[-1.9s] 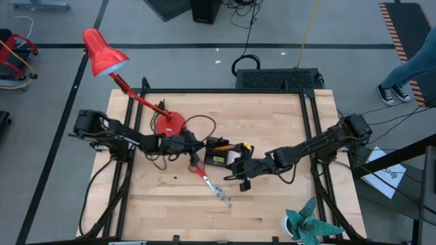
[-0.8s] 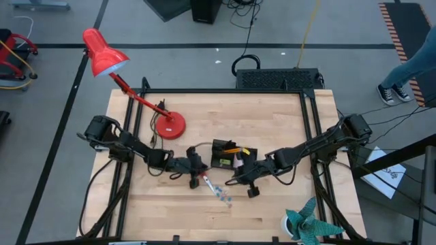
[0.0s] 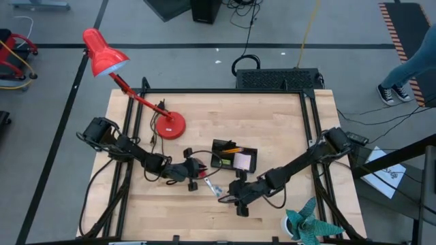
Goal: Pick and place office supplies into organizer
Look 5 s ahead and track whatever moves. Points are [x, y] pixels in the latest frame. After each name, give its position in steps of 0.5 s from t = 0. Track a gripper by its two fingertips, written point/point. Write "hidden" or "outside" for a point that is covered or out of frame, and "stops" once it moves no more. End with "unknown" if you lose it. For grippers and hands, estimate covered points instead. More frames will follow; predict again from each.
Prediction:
robot's right gripper: [227, 201]/[227, 193] [234, 211]/[235, 204] [232, 208]/[234, 201] [229, 210]/[231, 203] [231, 209]/[232, 201] [230, 204]/[232, 197] [228, 201]/[230, 194] [230, 195]/[232, 187] [233, 201]/[235, 193] stops

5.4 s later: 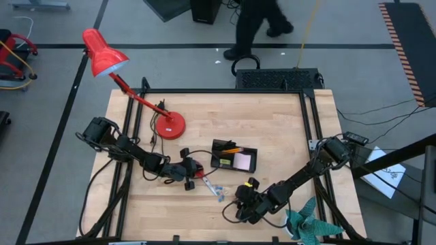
robot's right gripper: [235, 201]/[238, 194] [237, 197]/[238, 195] [234, 195]/[235, 192] [229, 181]/[229, 179] [225, 167]/[226, 165] [225, 163]/[226, 161] [224, 164]/[226, 160] [219, 168]/[221, 162] [225, 191]/[225, 185] [227, 196]/[227, 189] [227, 196]/[226, 187]

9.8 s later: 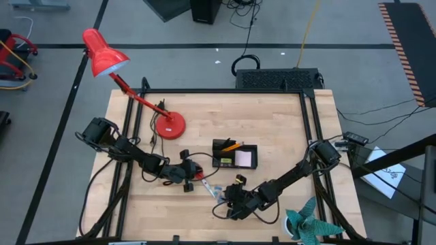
robot's right gripper: [230, 197]/[231, 191] [226, 198]/[227, 192] [228, 201]/[228, 195] [226, 198]/[227, 192] [225, 194]/[227, 188] [223, 196]/[225, 190] [225, 196]/[226, 193] [224, 196]/[224, 194] [219, 174]/[220, 172] [220, 162]/[221, 159] [219, 165]/[221, 159]

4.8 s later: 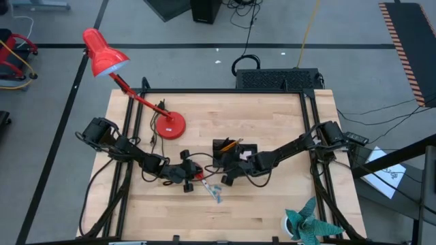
robot's right gripper: [220, 164]/[222, 159] [216, 169]/[218, 163] [221, 195]/[221, 192] [219, 204]/[220, 197] [221, 201]/[222, 194] [225, 199]/[226, 192] [226, 201]/[226, 194] [225, 200]/[225, 197] [224, 198]/[224, 198] [221, 196]/[221, 193] [220, 193]/[219, 187]

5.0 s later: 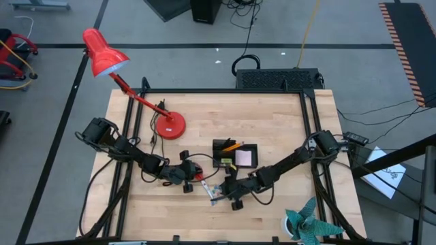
robot's right gripper: [220, 193]/[219, 187] [220, 192]/[219, 185] [219, 193]/[218, 186] [219, 195]/[220, 188] [222, 199]/[223, 193] [222, 198]/[224, 192] [219, 199]/[221, 192] [219, 197]/[221, 191] [219, 194]/[220, 191] [219, 196]/[220, 194] [219, 178]/[219, 177]

